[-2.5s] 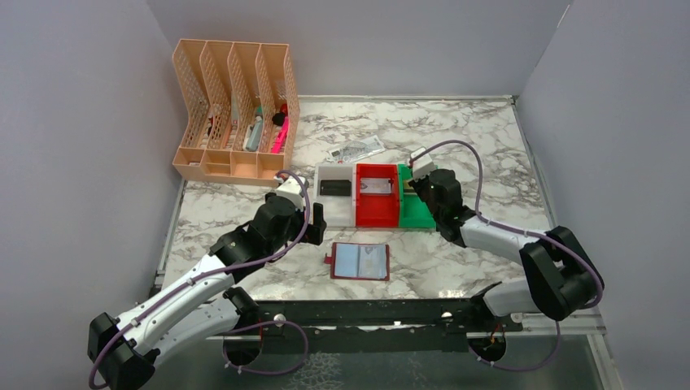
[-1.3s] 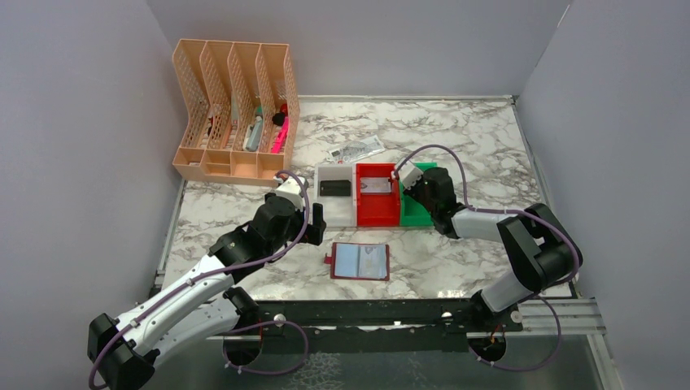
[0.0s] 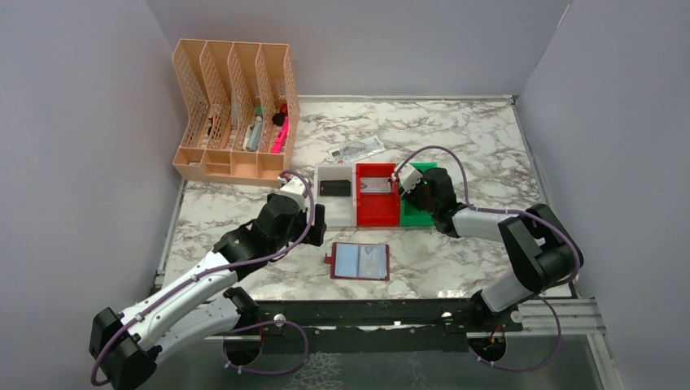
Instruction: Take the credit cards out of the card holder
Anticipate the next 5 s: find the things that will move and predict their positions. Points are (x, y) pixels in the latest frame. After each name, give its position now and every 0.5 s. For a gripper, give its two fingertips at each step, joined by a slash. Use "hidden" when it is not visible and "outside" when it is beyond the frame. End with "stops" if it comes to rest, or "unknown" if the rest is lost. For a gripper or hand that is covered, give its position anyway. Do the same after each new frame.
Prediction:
robot's left gripper: (294, 217)/(324, 225) (294, 217)/(324, 225) (315, 219)/(341, 228) (320, 238)/(342, 245) (324, 252)/(340, 256) (328, 254)/(340, 258) (330, 256)/(339, 258) (335, 257)/(340, 259) (336, 258)/(340, 259) (337, 256)/(340, 257) (331, 249)/(333, 250)
robot's right gripper: (411, 193)/(419, 183) (411, 164)/(426, 158) (382, 224)/(391, 224) (372, 257)/(380, 258) (374, 263)/(383, 264) (374, 256)/(382, 257) (371, 260)/(380, 261) (367, 260)/(375, 261) (360, 256)/(367, 257) (353, 256)/(359, 257) (341, 257)/(347, 258)

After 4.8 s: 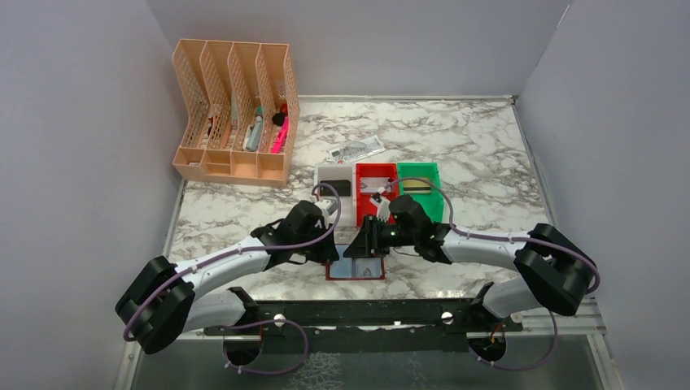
robot's left gripper: (336, 256)/(338, 256) (319, 240)/(323, 240) (322, 241)/(335, 243) (323, 256)/(335, 257) (320, 260)/(326, 261) (312, 254)/(319, 254) (313, 255)/(325, 255) (311, 257)/(318, 257) (312, 246)/(324, 247) (324, 251)/(336, 252) (326, 253)/(336, 255)

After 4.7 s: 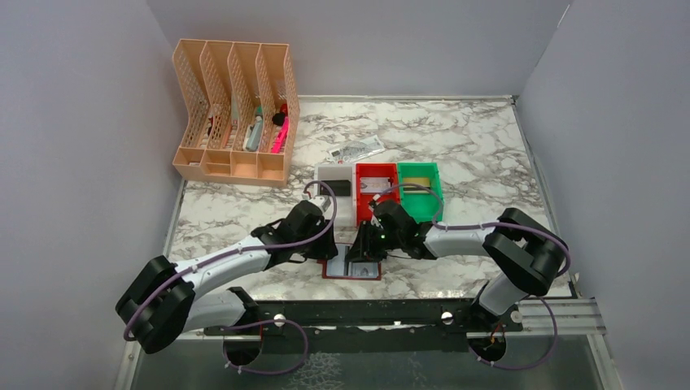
silver card with black stripe: (340, 260) (342, 261) (343, 261) (346, 261) (346, 261) (347, 262) (347, 262) (347, 262) (347, 262) (349, 262) (354, 262)
robot's left gripper: (325, 250)/(337, 252) (327, 255)/(334, 256) (328, 255)/(334, 256) (329, 256)/(334, 257) (328, 255)/(335, 257) (338, 238)/(349, 239) (344, 261)/(352, 261) (337, 260)/(344, 260) stops
robot's right gripper: (346, 258)/(353, 260) (347, 258)/(351, 259) (349, 259)/(349, 259) (354, 258)/(354, 258) (358, 258)/(358, 258) (356, 260)/(356, 260) (356, 260)/(356, 260) (356, 260)/(356, 260) (353, 261)/(356, 262) (355, 259)/(355, 259) (361, 260)/(362, 260)

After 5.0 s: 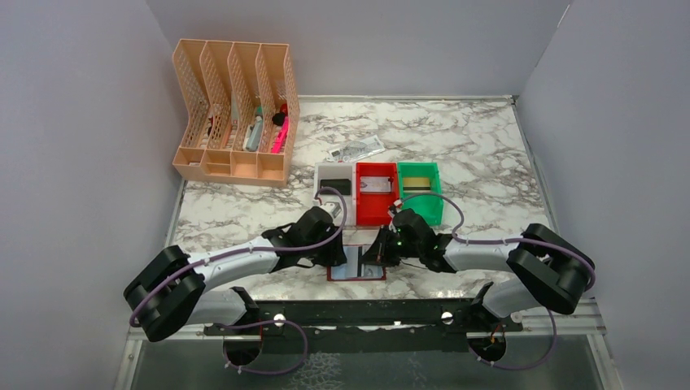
silver card with black stripe: (354, 262) (356, 260) (358, 261) (359, 261) (361, 259) (369, 251) (376, 246) (395, 212) (386, 188) (370, 187) hidden
robot's left gripper: (336, 258)/(346, 259) (345, 247)/(356, 249) (350, 259)/(356, 261) (351, 262)/(354, 263) (346, 262)/(350, 262) (341, 254)/(350, 256) (331, 244)/(345, 247) (293, 212)/(324, 215) (278, 216)/(309, 218) (274, 212)/(306, 215) (272, 211)/(304, 212)
robot's right gripper: (361, 260)/(362, 260) (362, 257)/(363, 257) (363, 259)/(364, 259) (362, 261)/(363, 262) (365, 259)/(365, 259) (372, 252)/(372, 252) (380, 245)/(380, 245) (400, 213)/(400, 213) (389, 192)/(389, 192) (381, 179)/(381, 179) (377, 181)/(377, 181)

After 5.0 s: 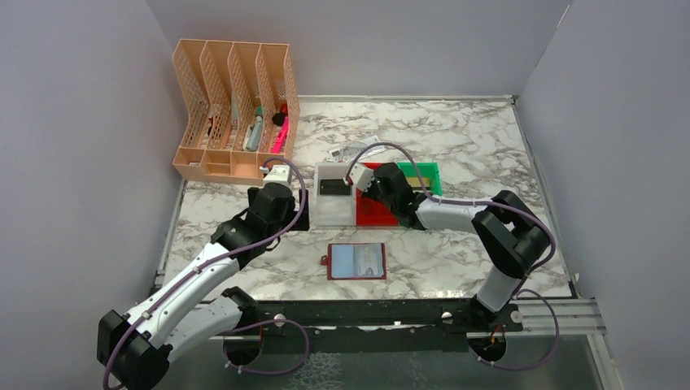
robot's left gripper: (272, 210)/(304, 212) (272, 211)/(304, 213) (272, 211)/(304, 213) (273, 212)/(305, 214) (273, 212)/(305, 215) (273, 213)/(305, 215) (273, 213)/(305, 215) (274, 213)/(306, 216) (306, 214)/(332, 220) (343, 238)/(360, 244) (351, 255)/(364, 259)
robot's right gripper: (377, 180)/(377, 180) (373, 182)/(374, 180) (376, 187)/(377, 184) (379, 192)/(382, 187) (373, 187)/(376, 184) (376, 203)/(377, 203) (382, 192)/(383, 192) (376, 190)/(382, 189) (372, 231)/(384, 229) (373, 252)/(379, 252) (372, 257)/(375, 257)

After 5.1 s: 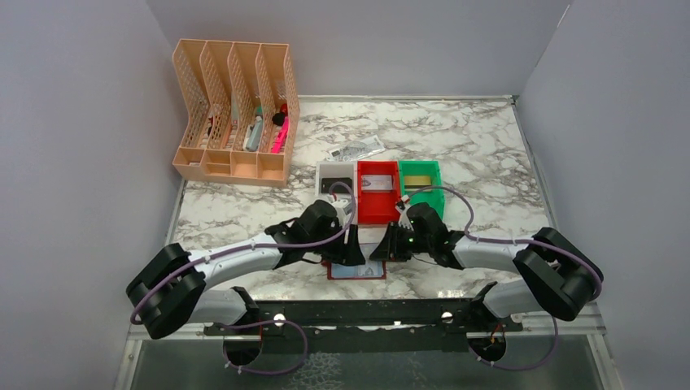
robot's left gripper: (351, 257)/(365, 261) (352, 261)/(364, 263) (352, 259)/(362, 261) (352, 252)/(363, 255) (355, 254)/(366, 256) (354, 258)/(362, 259) (356, 258)/(358, 259) (356, 258)/(358, 259) (357, 262)/(358, 263) (361, 259)/(361, 259) (365, 255)/(365, 255)

